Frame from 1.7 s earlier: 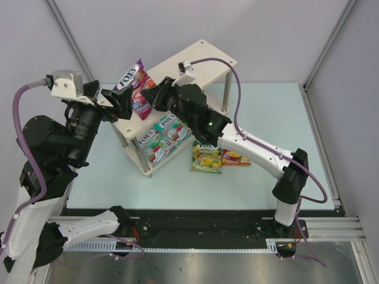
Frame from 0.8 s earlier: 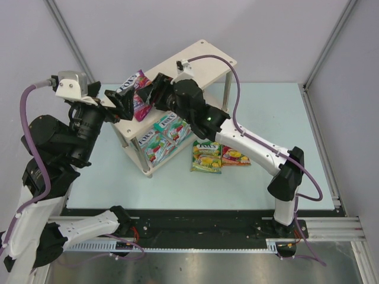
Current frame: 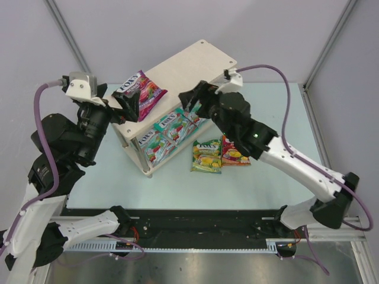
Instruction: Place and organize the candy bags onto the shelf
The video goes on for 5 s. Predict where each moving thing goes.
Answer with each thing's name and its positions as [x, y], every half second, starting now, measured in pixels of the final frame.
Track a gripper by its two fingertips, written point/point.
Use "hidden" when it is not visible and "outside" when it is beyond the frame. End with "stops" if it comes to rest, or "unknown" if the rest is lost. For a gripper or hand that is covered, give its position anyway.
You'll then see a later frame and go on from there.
red-orange candy bag: [236, 150] [236, 150] [236, 150] [237, 150] [237, 147] [232, 142] [226, 137] [228, 139] [229, 140] [239, 132] [245, 123]
robot's left gripper: [109, 84]/[140, 89] [134, 92]/[161, 99] [137, 92]/[164, 102] [138, 92]/[165, 103] [160, 81]/[184, 97] [213, 93]/[226, 112] [222, 103]/[229, 123] [227, 120]/[227, 137] [227, 132]/[225, 138] [233, 126]/[232, 129] [237, 116]/[237, 119]
robot's right gripper: [181, 94]/[200, 98] [244, 130]/[260, 139] [239, 149]/[252, 160] [240, 154]/[245, 159] [253, 143]/[253, 143] [249, 139]/[249, 139] [241, 145]/[241, 145] [243, 147]/[243, 147] [243, 144]/[243, 144] [246, 143]/[252, 128] [246, 138]/[250, 123]

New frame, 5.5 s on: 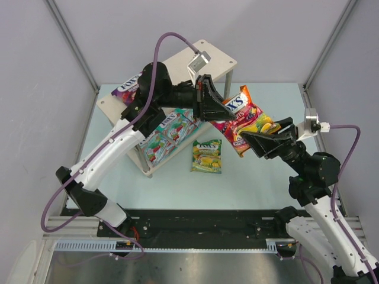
red-orange candy bag: [245, 122] [238, 121] [213, 91] [185, 70] [171, 72] [167, 73] [168, 74] [171, 75] stops
robot's left gripper: [237, 114]/[236, 117] [226, 92]/[235, 107] [131, 63]/[156, 80] [134, 75]/[161, 88] [123, 76]/[150, 89] [124, 79]/[151, 92] [121, 80]/[148, 93] [122, 80]/[149, 93] [132, 85]/[158, 98] [130, 86]/[155, 100] [130, 87]/[155, 101]
robot's right gripper: [241, 130]/[242, 123] [238, 127]/[239, 125] [218, 98]/[220, 97] [186, 69]/[188, 69] [170, 77]/[173, 77] [166, 74]/[172, 75] [166, 73]/[178, 75] [197, 68]/[212, 71] [220, 123]/[233, 126] [214, 153]/[227, 157] [213, 159]/[215, 160]

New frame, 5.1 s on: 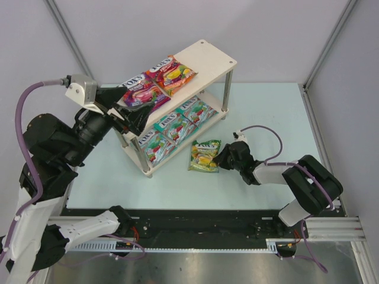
green-yellow candy bag: [205, 156] [220, 137] [212, 144] [212, 151] [216, 147] [220, 139] [225, 130] [228, 127] [230, 124] [223, 80] [208, 46]
robot's left gripper: [130, 87]/[155, 101] [145, 82]/[169, 97] [190, 89]/[203, 114] [203, 119]/[206, 145] [211, 139]/[210, 152] [213, 144]/[213, 144] [219, 128]/[219, 129] [221, 128]/[221, 128] [207, 108]/[213, 131] [145, 84]/[165, 103] [147, 87]/[168, 105]
robot's right gripper: [214, 159]/[214, 159] [227, 143]/[227, 143] [227, 150]/[227, 150] [231, 154]/[231, 154] [231, 152]/[231, 152] [231, 156]/[236, 138] [234, 150]/[243, 129] [234, 140]/[236, 131] [236, 135]/[236, 133] [228, 89]/[230, 89] [213, 52]/[215, 52]

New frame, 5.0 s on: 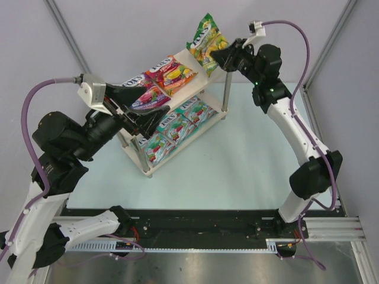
green-yellow candy bag: [208, 45] [201, 45] [197, 49] [194, 52] [195, 54] [196, 55] [195, 57] [196, 58] [198, 59] stops
robot's left gripper: [147, 87]/[168, 105] [145, 88]/[167, 105] [144, 90]/[165, 107] [144, 90]/[165, 108] [143, 91]/[165, 108] [143, 92]/[165, 109] [141, 92]/[163, 109] [139, 93]/[160, 110] [138, 94]/[159, 112] [139, 100]/[160, 115] [142, 133]/[163, 142]
robot's right gripper: [213, 52]/[215, 52] [205, 51]/[207, 51] [202, 55]/[203, 55] [201, 57]/[202, 58] [201, 59]/[202, 59] [201, 60]/[202, 61] [197, 61]/[203, 62] [202, 58]/[212, 61] [215, 68]/[227, 69] [242, 80]/[257, 83] [252, 116]/[269, 118]

